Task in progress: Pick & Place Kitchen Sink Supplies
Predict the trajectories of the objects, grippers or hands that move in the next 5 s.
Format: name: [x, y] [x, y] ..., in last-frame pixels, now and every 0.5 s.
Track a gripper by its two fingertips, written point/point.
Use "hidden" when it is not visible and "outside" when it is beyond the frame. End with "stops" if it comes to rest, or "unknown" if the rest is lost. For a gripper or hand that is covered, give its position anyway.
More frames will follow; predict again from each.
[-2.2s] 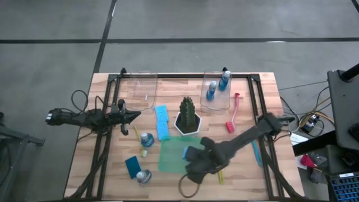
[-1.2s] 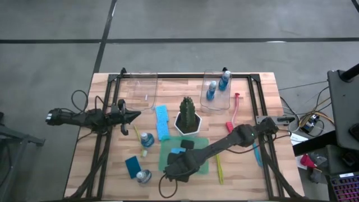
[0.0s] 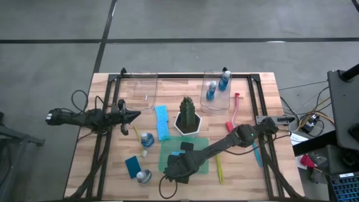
robot's right gripper: [181, 161]/[182, 159] [181, 163]/[182, 159] [183, 163]/[185, 160] [199, 164]/[202, 160] [211, 171]/[218, 168] [216, 176]/[221, 175] [215, 173]/[220, 172] [215, 172]/[219, 171] [216, 173]/[216, 173] [222, 166]/[223, 165] [217, 163]/[226, 162]

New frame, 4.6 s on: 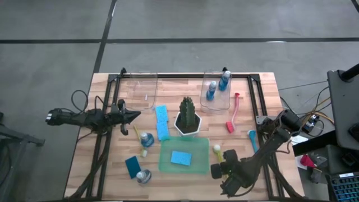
yellow dish brush: [221, 163] [221, 163] [221, 163] [219, 164] [209, 166] [198, 158] [177, 142] [168, 138] [162, 138] [158, 140] [155, 141]
robot's left gripper: [141, 114]/[141, 114] [141, 114]/[141, 114] [141, 114]/[141, 114] [141, 114]/[141, 114] [141, 114]/[141, 114] [138, 111]/[138, 111] [137, 109]/[137, 109] [128, 107]/[123, 107] [121, 100]/[110, 104] [139, 107]/[131, 119] [149, 115]/[142, 128]
robot's right gripper: [222, 166]/[224, 165] [217, 162]/[226, 161] [218, 163]/[223, 162] [218, 166]/[219, 165] [208, 168]/[210, 168] [195, 158]/[196, 157] [172, 144]/[173, 142] [163, 141]/[164, 140] [159, 140]/[160, 139] [151, 146]/[151, 145] [150, 143]/[151, 143]

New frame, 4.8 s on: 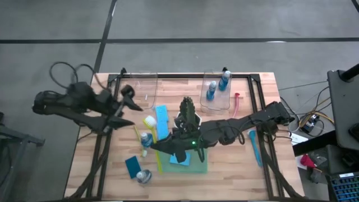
yellow dish brush: [155, 141] [154, 140] [154, 138] [153, 138] [151, 139] [139, 132] [151, 132] [155, 132] stops
robot's left gripper: [147, 113]/[139, 125] [147, 113]/[140, 125] [146, 110]/[142, 119] [145, 113]/[144, 116] [141, 114]/[141, 114] [132, 103]/[131, 103] [123, 92]/[123, 92] [132, 99]/[132, 99] [128, 114]/[128, 121] [132, 121]/[129, 129] [135, 127]/[132, 134]
robot's right gripper: [151, 145]/[151, 144] [150, 142]/[150, 141] [150, 139]/[150, 139] [149, 139]/[150, 138] [149, 137]/[150, 136] [149, 136]/[150, 133] [148, 136]/[150, 131] [148, 135]/[149, 130] [150, 137]/[150, 131] [150, 139]/[151, 133] [154, 143]/[153, 138]

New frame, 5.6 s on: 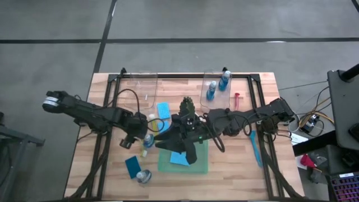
yellow dish brush: [140, 142] [140, 142] [140, 142] [140, 142] [140, 142] [140, 142] [139, 143] [136, 144] [134, 144] [133, 140] [134, 109]
blue dish soap bottle: [147, 140] [147, 140] [147, 140] [147, 138] [149, 133] [149, 126] [148, 120] stops
robot's left gripper: [141, 133]/[137, 140] [143, 138]/[139, 145] [142, 136]/[138, 143] [140, 130]/[138, 137] [135, 131]/[139, 136] [134, 132]/[141, 132] [134, 134]/[140, 133] [135, 134]/[136, 134] [138, 134]/[139, 134] [138, 132]/[138, 133] [140, 96]/[140, 96]
robot's right gripper: [155, 144]/[154, 139] [156, 146]/[154, 140] [156, 145]/[154, 140] [156, 145]/[154, 140] [164, 139]/[163, 135] [170, 138]/[168, 133] [173, 140]/[171, 136] [173, 140]/[171, 137] [173, 140]/[171, 137] [173, 140]/[171, 137] [177, 142]/[176, 139]

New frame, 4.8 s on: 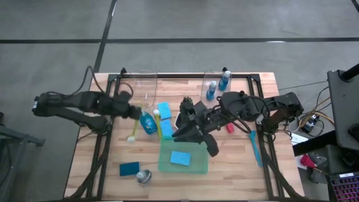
yellow dish brush: [136, 123] [132, 87] [140, 76] [141, 84] [142, 92] [143, 97] stops
robot's left gripper: [141, 111]/[141, 111] [135, 75]/[135, 75] [144, 67]/[145, 67] [147, 80]/[148, 80] [149, 86]/[149, 86] [148, 89]/[148, 89] [144, 87]/[148, 89] [140, 95]/[144, 97] [135, 102]/[139, 105] [137, 105]/[142, 110] [137, 106]/[141, 110]
robot's right gripper: [174, 140]/[173, 137] [179, 141]/[178, 139] [186, 127]/[185, 125] [188, 115]/[187, 113] [189, 115]/[188, 112] [188, 114]/[187, 112] [187, 111]/[187, 109] [192, 109]/[191, 106] [194, 110]/[193, 108] stops

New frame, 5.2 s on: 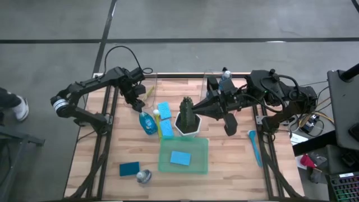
yellow dish brush: [158, 126] [158, 126] [159, 125] [160, 125] [160, 125] [160, 125] [160, 125] [163, 124] stops
light blue sponge: [164, 111] [164, 111] [165, 110] [166, 109] [166, 109] [166, 109] [167, 109] [171, 108] stops
robot's left gripper: [137, 107]/[141, 111] [139, 107]/[140, 108] [141, 101]/[141, 101] [141, 105]/[141, 105] [135, 120]/[135, 121] [134, 117]/[131, 125] [135, 116]/[132, 123] [140, 115]/[137, 123] [137, 120]/[136, 123] [138, 123]/[138, 124] [139, 120]/[137, 127]

